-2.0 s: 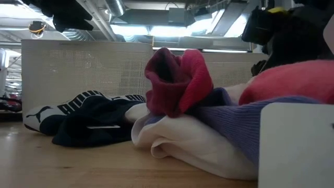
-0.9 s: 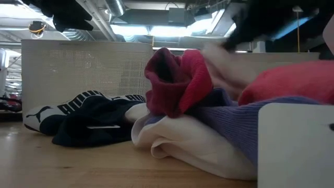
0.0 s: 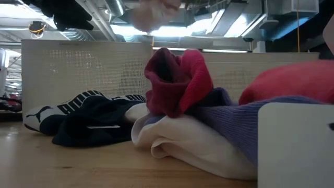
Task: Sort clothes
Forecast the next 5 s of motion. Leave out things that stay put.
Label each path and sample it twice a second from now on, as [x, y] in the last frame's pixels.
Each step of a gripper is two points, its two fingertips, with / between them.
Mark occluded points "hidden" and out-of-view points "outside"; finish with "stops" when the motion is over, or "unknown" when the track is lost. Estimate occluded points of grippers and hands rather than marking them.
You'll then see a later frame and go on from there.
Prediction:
pale pink garment: [156, 11] [141, 24] hidden hidden hidden hidden hidden hidden hidden hidden hidden
pale pink garment: hidden hidden hidden hidden hidden hidden hidden hidden hidden [237, 59] [161, 20]
robot's right gripper: outside outside [130, 25]/[132, 25] [130, 12]/[137, 16] [176, 0]/[175, 10] [234, 42]/[221, 54] [255, 54]/[233, 67] [256, 82]/[233, 91] [251, 96]/[250, 97] [208, 44]/[207, 44] outside

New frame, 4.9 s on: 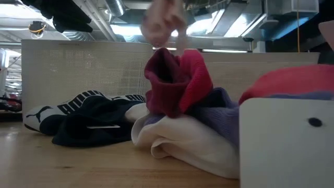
pale pink garment: [165, 22] [149, 16] [142, 17] [130, 32] hidden hidden hidden hidden hidden hidden hidden
robot's left gripper: [92, 29]/[91, 23] [93, 29]/[92, 22] [97, 19]/[96, 11] [97, 19]/[96, 12] [97, 19]/[96, 12] [96, 21]/[95, 14] [95, 23]/[94, 16] stops
robot's right gripper: outside outside outside [134, 14]/[135, 14] [133, 23]/[139, 25] [191, 1]/[187, 13] [252, 52]/[236, 63] [254, 91]/[241, 100] [248, 111]/[237, 117] [245, 106]/[243, 107] [198, 24]/[197, 25]

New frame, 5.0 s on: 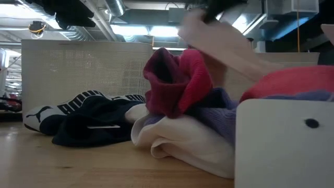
pale pink garment: [223, 48] [171, 33] [139, 25] [137, 28] [135, 39] hidden hidden hidden hidden hidden hidden
robot's right gripper: [198, 24]/[197, 25] outside outside [139, 2]/[140, 2] [136, 23]/[139, 24] [151, 11]/[155, 15] [223, 16]/[211, 28] [247, 93]/[234, 96] [245, 128]/[234, 126] [237, 122]/[236, 121] [185, 41]/[185, 41]

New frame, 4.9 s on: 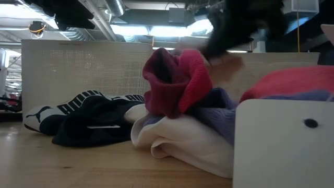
pale pink garment with tag: [213, 65] [163, 14] [149, 16] [138, 22] [127, 29] [121, 32] [114, 36] hidden hidden hidden hidden
robot's left gripper: [94, 26]/[93, 19] [94, 26]/[93, 19] [95, 24]/[94, 17] [95, 24]/[94, 17] [95, 24]/[94, 18] [95, 25]/[94, 18] [95, 25]/[93, 19] [96, 27]/[94, 20] [111, 27]/[110, 19] [129, 39]/[129, 32] [159, 71]/[159, 71]
robot's right gripper: [196, 57]/[196, 56] outside outside [128, 6]/[128, 6] [126, 22]/[127, 23] [127, 25]/[134, 27] [136, 23]/[142, 26] [165, 9]/[165, 16] [218, 21]/[207, 32] [235, 62]/[224, 68] [235, 73]/[228, 76]

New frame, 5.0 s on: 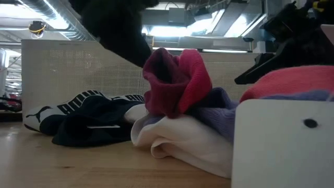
maroon sock: hidden hidden hidden hidden [134, 22] [123, 41] hidden hidden hidden hidden hidden
robot's left gripper: [159, 71]/[159, 71] [169, 95]/[169, 95] [167, 90]/[167, 90] outside outside [122, 33]/[122, 33] [120, 36]/[123, 36] [139, 5]/outside [152, 5]/outside [167, 55]/[156, 44] [172, 72]/[156, 59]
robot's right gripper: [235, 73]/[228, 76] [235, 85]/[228, 86] [235, 85]/[229, 88] [236, 87]/[230, 89] stops

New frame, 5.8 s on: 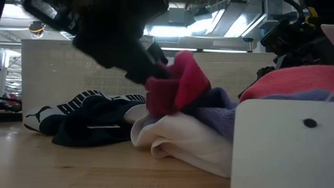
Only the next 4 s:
maroon and bright pink sock: [177, 86] [183, 61] [189, 36] [153, 22] hidden hidden hidden hidden hidden
robot's left gripper: [172, 85]/[159, 77] [168, 80]/[167, 80] [169, 6]/[169, 6] outside [125, 37]/[126, 37] [121, 48]/[124, 48] [139, 28]/[144, 25] [136, 27]/[137, 20] [118, 67]/[120, 65]

